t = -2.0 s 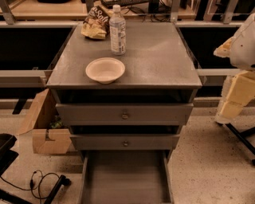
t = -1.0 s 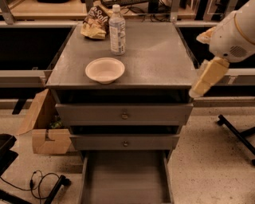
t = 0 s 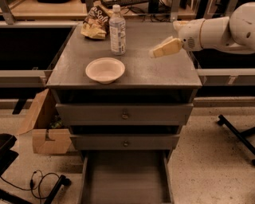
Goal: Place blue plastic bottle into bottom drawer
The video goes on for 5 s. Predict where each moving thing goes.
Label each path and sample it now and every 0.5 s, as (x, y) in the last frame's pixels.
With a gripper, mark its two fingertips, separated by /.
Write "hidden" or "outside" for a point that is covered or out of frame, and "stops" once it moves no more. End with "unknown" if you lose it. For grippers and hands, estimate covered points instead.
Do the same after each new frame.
clear plastic bottle with blue label: (118, 32) (118, 32) (118, 32) (118, 32) (118, 32) (118, 32) (118, 32) (118, 31) (118, 30) (120, 27) (126, 20)
white robot gripper with yellow fingers: (150, 54)/(174, 24) (148, 52)/(171, 22) (134, 42)/(157, 15) (120, 34)/(143, 11) (116, 32)/(139, 12) (112, 29)/(135, 13) (106, 30)/(130, 16) (105, 29)/(121, 20) (107, 27)/(116, 21) (110, 25)/(117, 19) (116, 18)/(124, 10)

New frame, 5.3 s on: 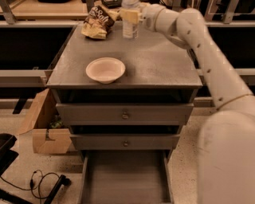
clear plastic bottle with blue label: (131, 15) (150, 4) (162, 1) (159, 24) (147, 55) (129, 92) (124, 103) (135, 104) (151, 101) (153, 104) (152, 109)
white robot gripper with yellow fingers: (120, 13)/(128, 5) outside outside (146, 22)/(169, 21) (135, 47)/(158, 45) (118, 84)/(140, 81) (113, 96)/(134, 92) (124, 98)/(144, 94) (141, 96)/(159, 91) (143, 100)/(160, 93) (143, 105)/(159, 97)

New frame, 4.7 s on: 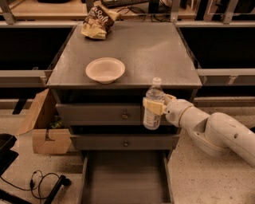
clear plastic bottle with blue label: (154, 106) (151, 110) (145, 119) (136, 131) (124, 146) (113, 157) (108, 161) (103, 162) (99, 166) (97, 169) (101, 167)
white robot gripper with yellow fingers: (144, 101)/(160, 94) (142, 106)/(158, 99) (136, 116)/(151, 108) (127, 129)/(142, 119) (115, 145)/(128, 133) (104, 159)/(116, 145) (100, 163)/(111, 149) (95, 165)/(104, 151) (92, 171)/(98, 157) (91, 175)/(96, 160) (95, 173)/(100, 159)

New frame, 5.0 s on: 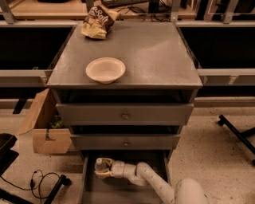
white robot gripper with yellow fingers: (95, 173)/(100, 159) (98, 172)/(103, 158) (99, 171)/(104, 158) (99, 172)/(104, 159) (98, 172)/(104, 159) (98, 178)/(107, 154) (99, 184)/(109, 153) (107, 185)/(117, 154) (119, 189)/(129, 158) (129, 192)/(139, 161) (129, 187)/(142, 157)

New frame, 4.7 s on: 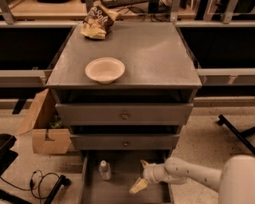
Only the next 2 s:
white robot gripper with yellow fingers: (131, 192)/(141, 161) (128, 185)/(142, 155) (130, 184)/(145, 154) (134, 185)/(150, 154) (139, 186)/(155, 155)

